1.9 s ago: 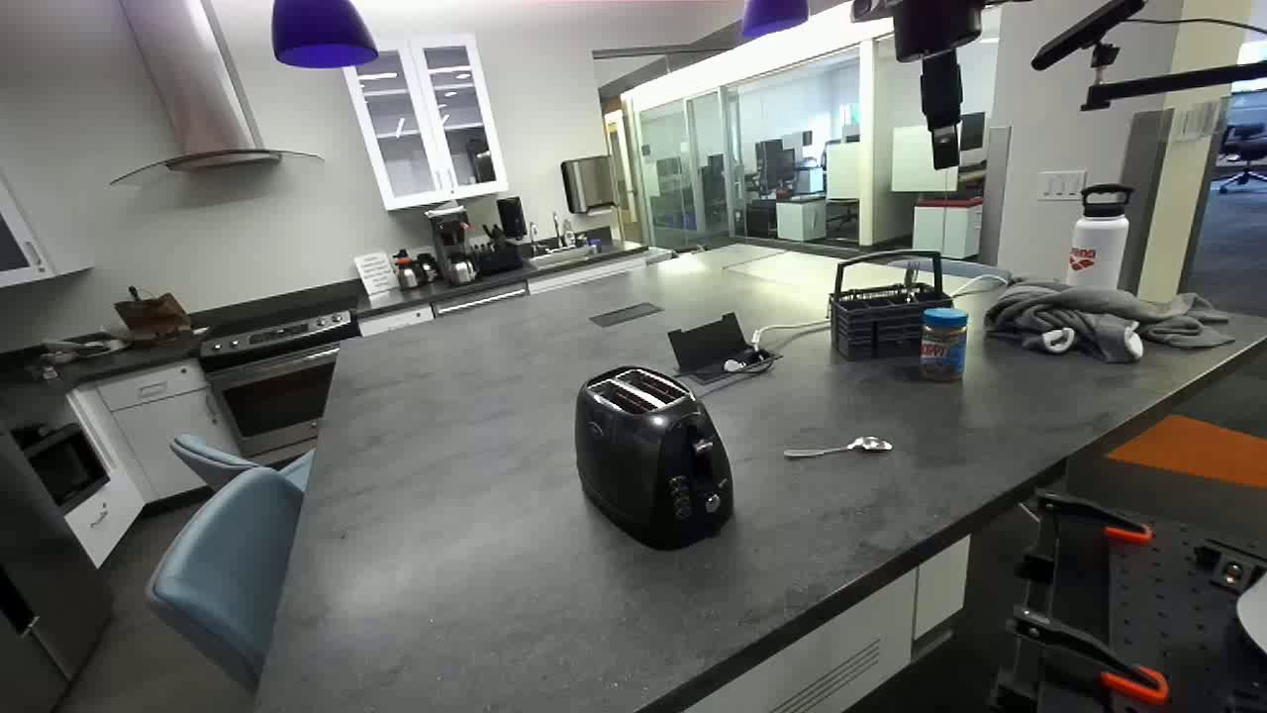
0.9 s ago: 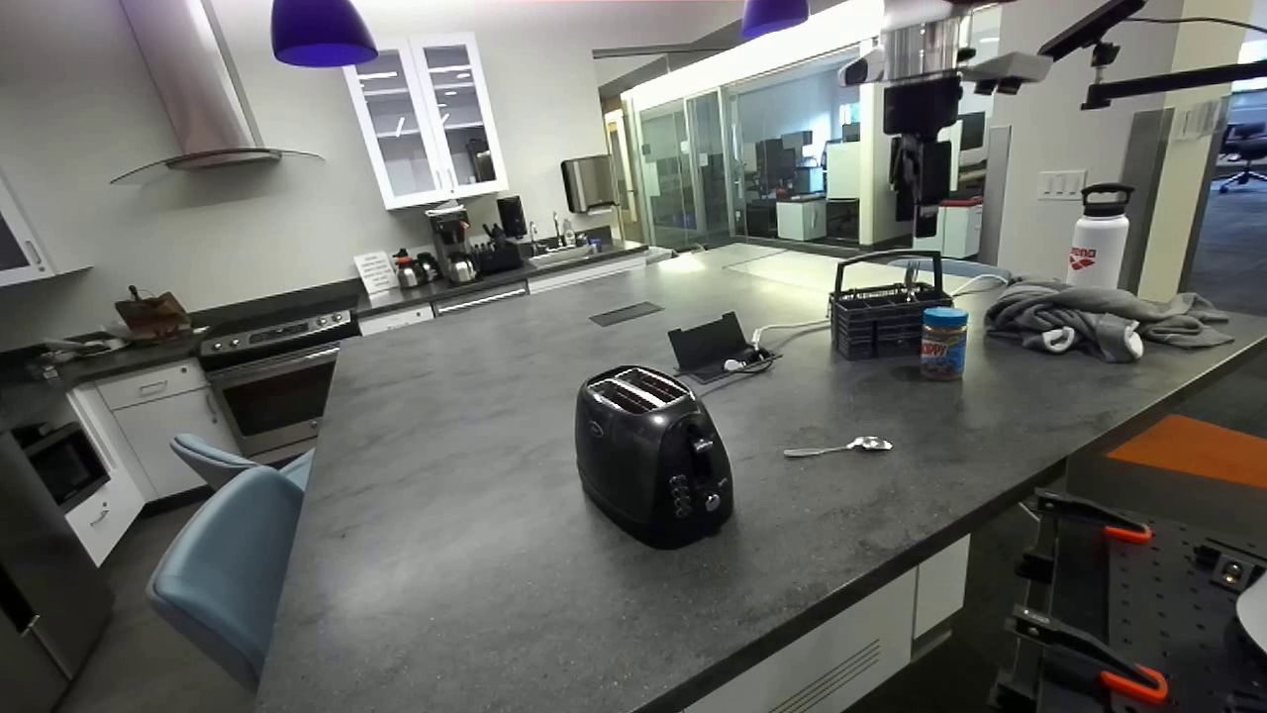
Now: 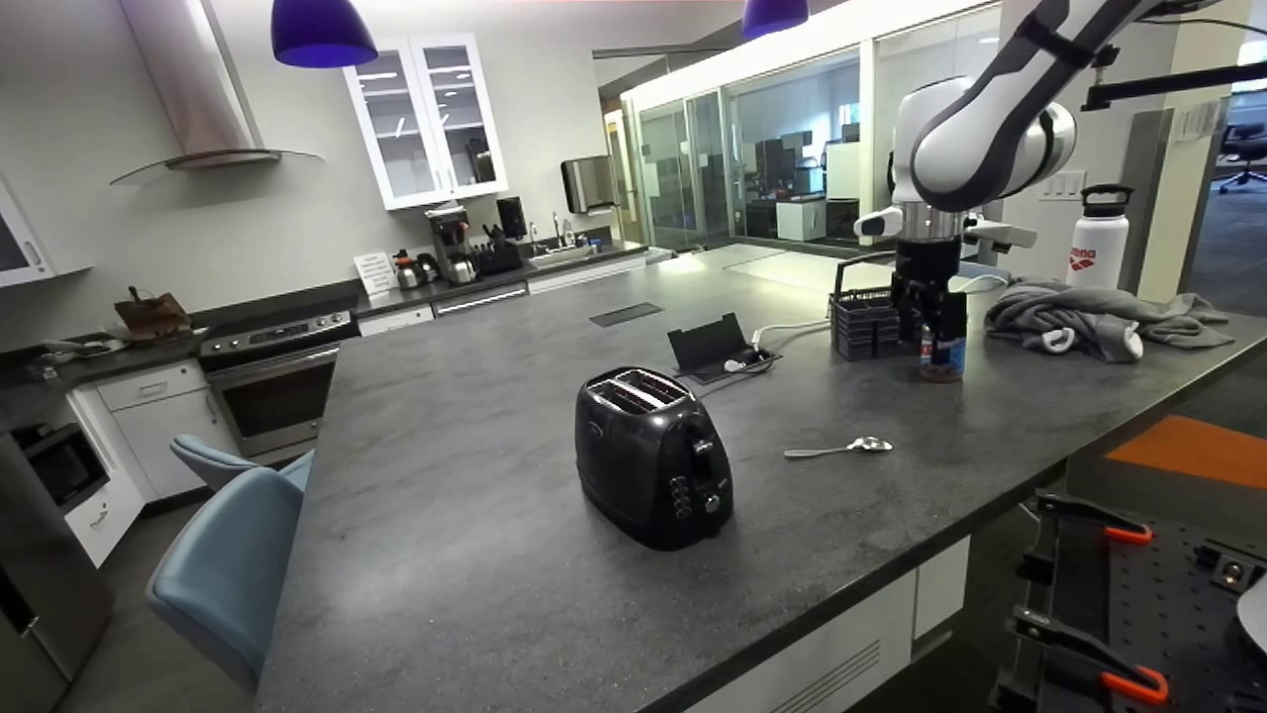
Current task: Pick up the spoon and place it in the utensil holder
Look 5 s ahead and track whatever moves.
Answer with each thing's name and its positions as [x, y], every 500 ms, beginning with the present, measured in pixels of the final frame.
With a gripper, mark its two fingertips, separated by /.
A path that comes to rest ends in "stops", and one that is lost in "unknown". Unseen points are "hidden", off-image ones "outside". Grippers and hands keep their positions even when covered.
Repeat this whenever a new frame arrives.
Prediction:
metal spoon: [839, 448] [839, 448] [839, 448] [839, 448] [839, 448] [839, 448] [838, 448] [833, 438] [828, 425] [839, 387] [852, 344]
gripper: [906, 340]/[938, 362] [898, 344]/[929, 367] [871, 372]/[898, 400] [863, 388]/[888, 414] [861, 412]/[887, 437] [859, 420]/[887, 447] [861, 432]/[879, 453] [863, 436]/[867, 440] [862, 426]/[864, 430] [866, 362]/[868, 366] [877, 308]/[880, 311]

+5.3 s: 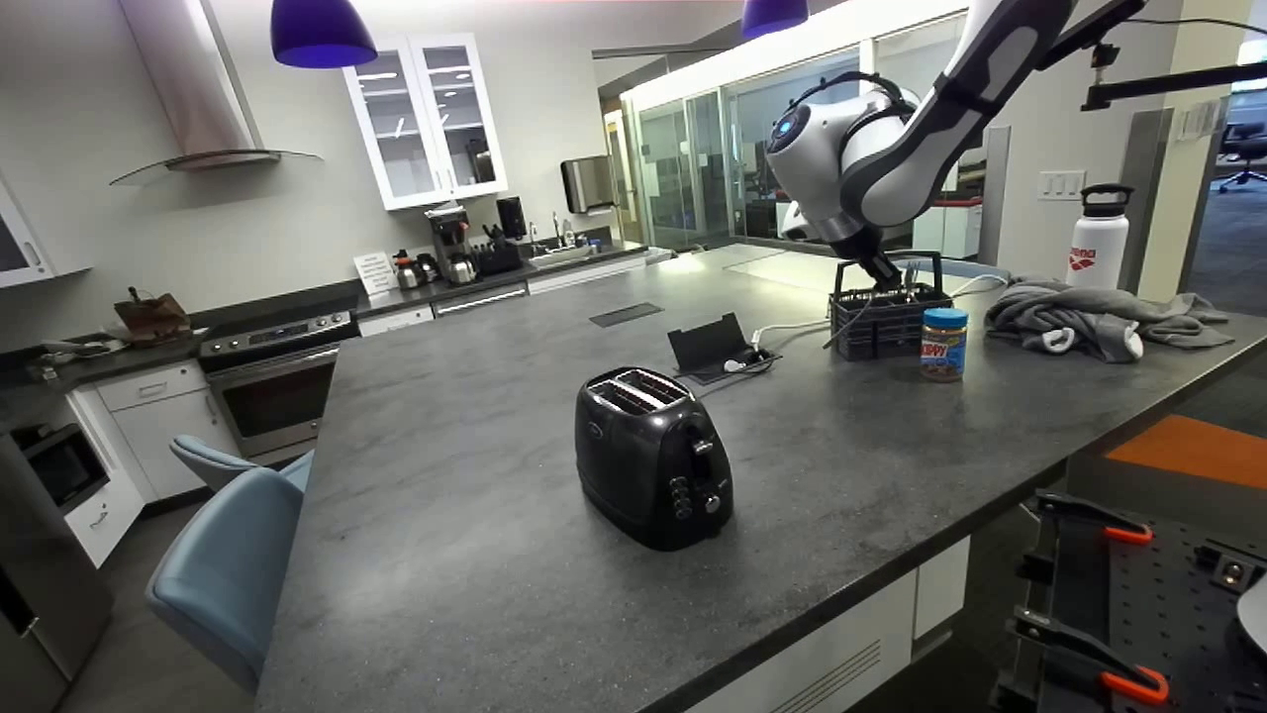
metal spoon: [861, 315] [891, 291] [893, 295] [896, 272] [887, 270] [879, 280] [877, 289] hidden hidden hidden hidden
gripper: [886, 286]/[890, 289] [903, 256]/[908, 259] [906, 257]/[911, 260] [912, 229]/[917, 231] [886, 215]/[891, 216] [872, 225]/[877, 225] [870, 238]/[874, 238] [862, 236]/[867, 237] [856, 255]/[861, 256] [856, 264]/[865, 267] [842, 255]/[874, 265]

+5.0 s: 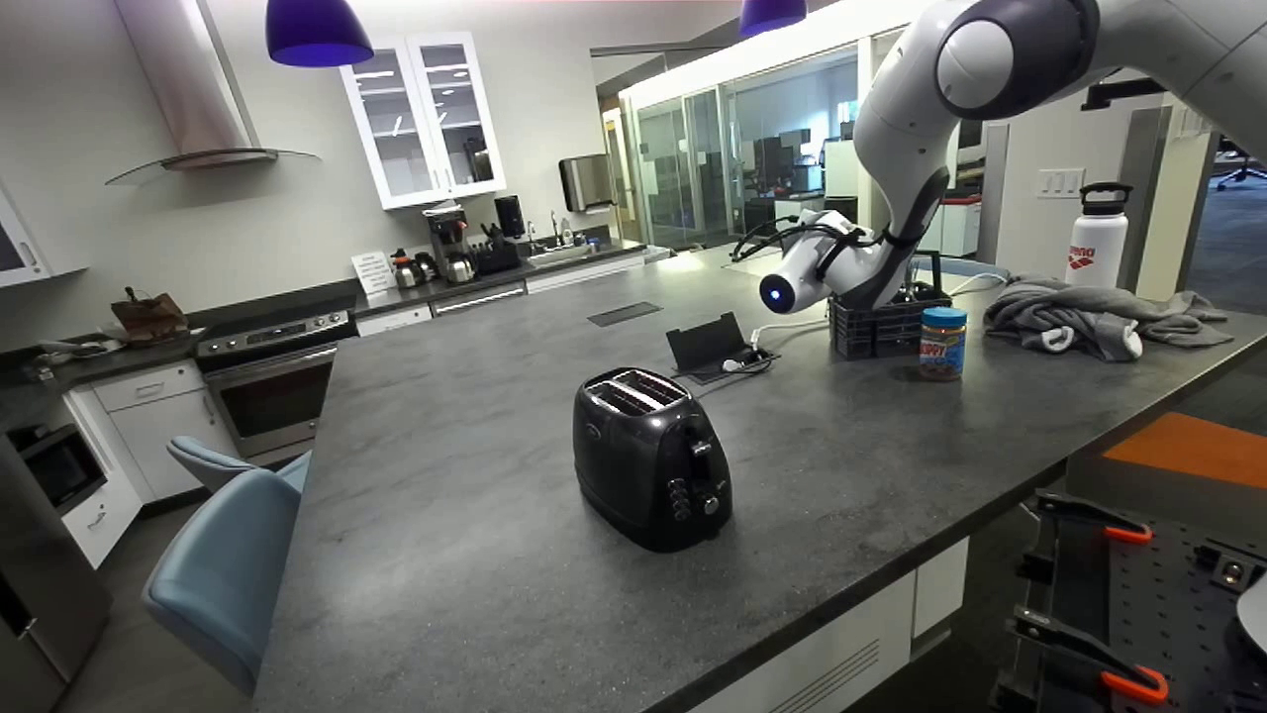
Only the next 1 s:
gripper: [842, 255]/[874, 265] [847, 230]/[883, 248] [861, 206]/[892, 226]

